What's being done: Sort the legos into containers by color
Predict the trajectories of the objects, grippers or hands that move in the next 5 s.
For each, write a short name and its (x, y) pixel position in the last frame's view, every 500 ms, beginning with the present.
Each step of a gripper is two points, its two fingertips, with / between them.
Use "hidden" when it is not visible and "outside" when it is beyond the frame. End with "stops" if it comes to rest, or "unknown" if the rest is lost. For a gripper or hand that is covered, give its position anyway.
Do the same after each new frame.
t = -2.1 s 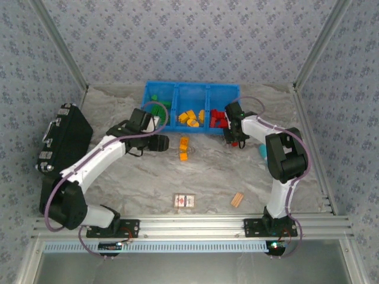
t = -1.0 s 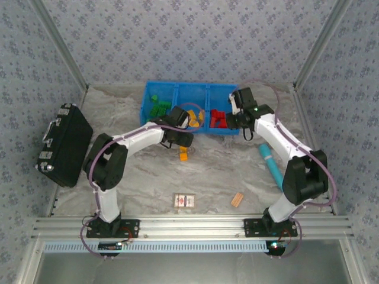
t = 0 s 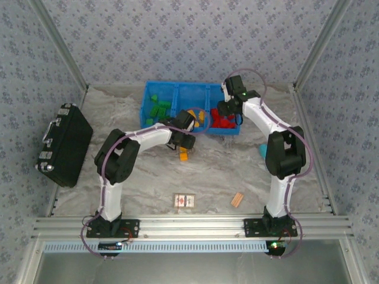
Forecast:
robot's left gripper: (180, 140)/(190, 143) (183, 139)/(188, 141) (186, 135)/(192, 137) (193, 104)/(199, 106) (186, 103)/(192, 105) (187, 106)/(193, 108) (185, 106)/(194, 109) (179, 89)/(191, 94) (124, 103)/(143, 107) (101, 120)/(123, 123) (102, 124)/(123, 127)
robot's right gripper: (222, 111)/(231, 109) (230, 123)/(240, 122) (233, 143)/(243, 142) (224, 155)/(235, 153) (220, 165)/(232, 164) (222, 164)/(233, 163) (221, 165)/(233, 164) (206, 163)/(218, 161) (182, 152)/(195, 148) (180, 148)/(195, 143) (182, 149)/(194, 146)

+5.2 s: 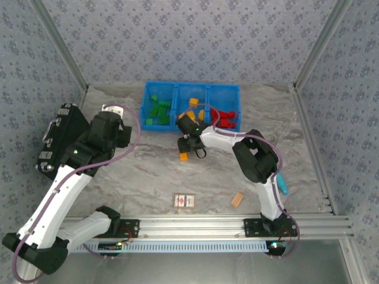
robot's left gripper: (102, 124)/(124, 128) (106, 125)/(127, 128) (105, 127)/(125, 129) (103, 129)/(124, 130) (104, 135)/(125, 136) (111, 145)/(131, 147) (119, 146)/(137, 149) (131, 154)/(148, 154) (154, 162)/(171, 162) (171, 158)/(186, 157) (180, 158)/(192, 158)
robot's right gripper: (183, 147)/(193, 145) (182, 145)/(188, 143) (183, 144)/(188, 143) (180, 117)/(186, 115) (189, 100)/(194, 98) (189, 102)/(195, 100) (187, 105)/(195, 102) (186, 104)/(195, 100) (186, 93)/(198, 86) (206, 109)/(221, 102) (226, 123)/(243, 118)

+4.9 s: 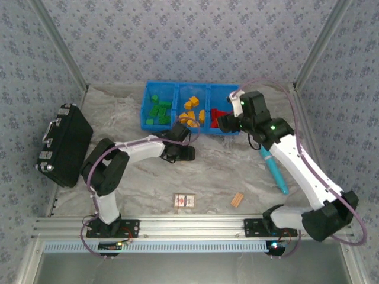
robot's left gripper: (178, 157)/(191, 157) (180, 158)/(189, 158) (181, 158)/(186, 158) (182, 139)/(188, 140) (184, 94)/(190, 95) (183, 98)/(188, 99) (187, 105)/(192, 107) (188, 108)/(192, 110) (186, 111)/(194, 113) (184, 110)/(195, 113) (166, 96)/(180, 100)
robot's right gripper: (222, 119)/(239, 113) (231, 132)/(249, 127) (238, 142)/(257, 139) (239, 146)/(258, 146) (236, 155)/(253, 157) (235, 156)/(252, 157) (234, 152)/(252, 153) (232, 151)/(249, 153) (229, 149)/(246, 150) (228, 148)/(245, 149) (231, 148)/(250, 148)

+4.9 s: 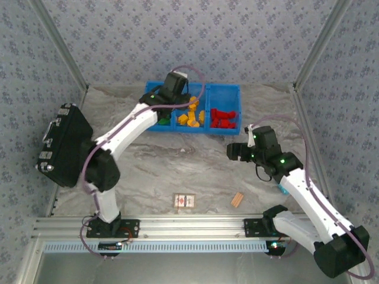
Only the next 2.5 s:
robot's left gripper: (170, 94)/(184, 98) (119, 127)/(140, 129) (87, 158)/(108, 149) (105, 140)/(126, 137) stops
robot's right gripper: (230, 148)/(249, 148) (235, 151)/(257, 150) (241, 153)/(263, 154) (240, 152)/(262, 153) (256, 141)/(278, 145) (260, 144)/(280, 148)

